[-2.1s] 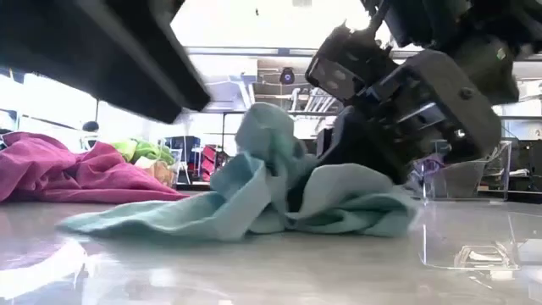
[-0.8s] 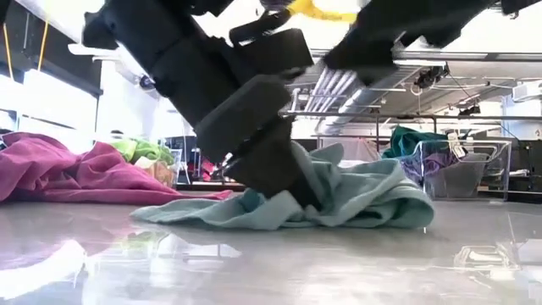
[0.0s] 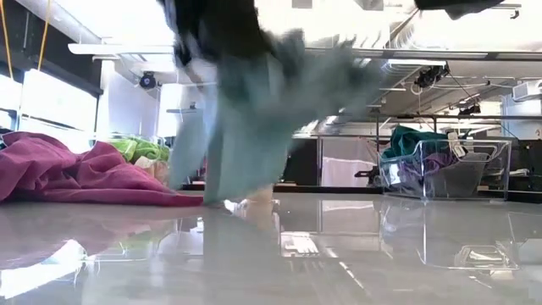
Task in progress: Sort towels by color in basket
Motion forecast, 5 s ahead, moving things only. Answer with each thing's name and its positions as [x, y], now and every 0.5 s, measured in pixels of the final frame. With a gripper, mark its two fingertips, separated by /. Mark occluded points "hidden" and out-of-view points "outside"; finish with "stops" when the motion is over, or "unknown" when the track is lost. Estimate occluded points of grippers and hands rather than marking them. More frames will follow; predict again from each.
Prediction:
light teal towel: [263, 114] [147, 80] [133, 117] [123, 145] [128, 141] [125, 155] [124, 155] stops
robot's left gripper: [276, 98]/[278, 96] [163, 65]/[165, 66] [136, 121]/[137, 122] [140, 145]/[150, 146] [120, 109]/[130, 111] [138, 166]/[139, 167] [120, 153]/[136, 152] [139, 121]/[153, 122] [125, 167]/[131, 168] [138, 118]/[148, 118] [139, 151]/[143, 152]
robot's right gripper: outside outside/[410, 22] [431, 6]/[396, 30] [434, 6]/[398, 32] outside/[417, 25] [372, 58]/[356, 63] [379, 95]/[361, 91] [375, 119]/[360, 110] [386, 118]/[370, 110] stops

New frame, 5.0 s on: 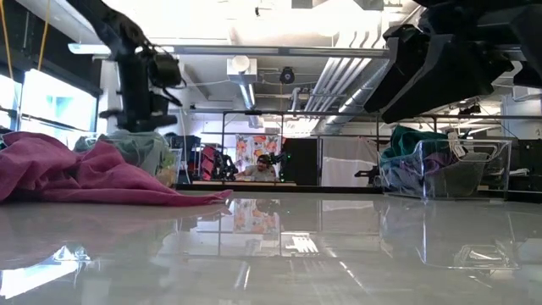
magenta towel: [76, 175] [76, 175] [76, 175] [76, 175] [76, 175] [77, 177] [153, 178] [248, 179] [318, 180] [326, 180] [323, 157]
robot's left gripper: [139, 151]/[143, 152] [144, 145]/[150, 145] [169, 79]/[175, 77] [161, 47]/[159, 45] [75, 90]/[77, 92] [46, 137]/[67, 142] [103, 193]/[120, 188] [234, 124]/[235, 123] [308, 136]/[310, 132] [307, 69]/[312, 40] [286, 105]/[294, 95]
robot's right gripper: [384, 119]/[368, 110] [374, 122]/[360, 112] [373, 122]/[360, 113] [367, 114]/[356, 108] [363, 107]/[353, 102] [362, 101]/[349, 96] [358, 95]/[345, 90] [349, 120]/[343, 120] [311, 108]/[308, 119] [311, 169]/[304, 169] [334, 113]/[330, 115]

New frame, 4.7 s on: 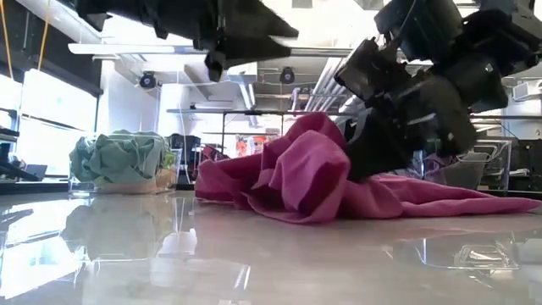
magenta towel: [329, 180] [320, 142] [373, 161] [379, 166] [366, 169] [352, 171] [346, 130] [342, 78] [313, 115] [297, 150] [300, 168]
robot's left gripper: [292, 52]/[298, 36] [295, 131]/[301, 120] [303, 69]/[306, 54] [318, 37]/[321, 31] [333, 36]/[333, 36] outside outside [280, 23]/[280, 23] outside outside [287, 13]/[297, 8]
robot's right gripper: [316, 183]/[311, 183] [324, 62]/[323, 62] [346, 106]/[346, 107] [344, 112]/[345, 117] [401, 114]/[405, 119] [302, 130]/[302, 131] outside outside outside [263, 54]/[263, 56] [369, 60]/[362, 70]

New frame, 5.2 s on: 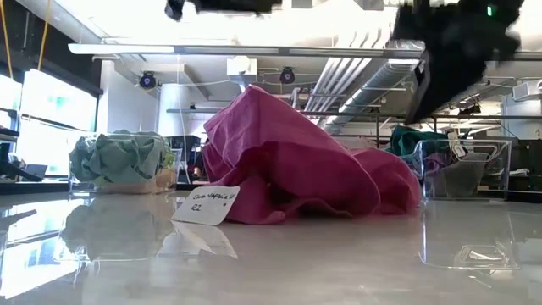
magenta towel: [300, 168] [300, 168] [303, 180] [330, 160] [332, 160] [324, 167] [310, 171] [285, 179] [268, 179] [258, 173] [248, 167]
robot's left gripper: [273, 14]/[281, 9] [272, 63]/[274, 61] [281, 162]/[281, 162] [280, 194]/[280, 194] [276, 32]/[276, 32] [247, 75]/[247, 75] [247, 160]/[247, 160] [221, 192]/[221, 192] [212, 115]/[212, 114] [257, 40]/[257, 40] [235, 126]/[235, 126]
robot's right gripper: [408, 123]/[404, 123] [368, 188]/[370, 181] [345, 191]/[345, 191] [318, 39]/[318, 40] [270, 76]/[270, 76] [249, 130]/[248, 134] [279, 73]/[271, 92] [420, 166]/[376, 155] [344, 193]/[342, 192] [294, 85]/[294, 86] [275, 120]/[275, 120]

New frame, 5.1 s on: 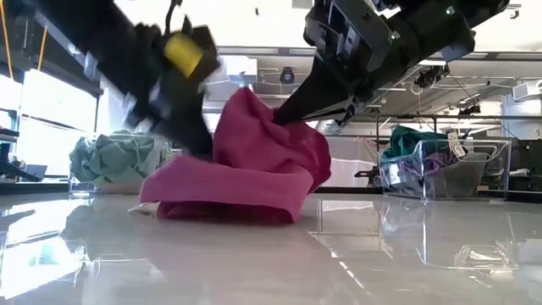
magenta towel: [246, 166] [287, 173] [324, 181] [322, 189] [301, 190] [322, 184] [318, 185] [312, 181] [356, 166] [401, 150] [437, 138]
robot's left gripper: [222, 152]/[222, 152] [225, 194]/[225, 194] [285, 197]/[285, 197] [301, 161]/[301, 161] [266, 117]/[266, 117] [279, 201]/[279, 201] [294, 203]/[294, 203] [261, 170]/[261, 170] [235, 158]/[235, 158] [255, 140]/[255, 140] [262, 132]/[262, 132]
robot's right gripper: [276, 121]/[276, 122] [326, 88]/[323, 97] [368, 96]/[362, 101] [321, 199]/[307, 192] [304, 231]/[303, 230] [308, 162]/[307, 162] [297, 171]/[286, 169] [305, 215]/[300, 212] [382, 121]/[381, 120] [442, 96]/[443, 95] [430, 147]/[435, 142]

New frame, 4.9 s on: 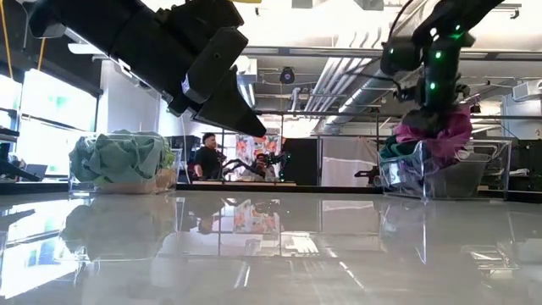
magenta towel: [436, 137] [442, 142] [448, 147] stops
robot's right gripper: [430, 140]/[434, 136] [429, 128]/[441, 122] [442, 113]/[450, 110] [427, 173]/[428, 173] [426, 155]/[433, 155] [433, 118]/[440, 116] [469, 125]/[471, 124] [452, 160]/[452, 160] [455, 166]/[457, 165] [443, 129]/[448, 126] [457, 122]/[460, 122]

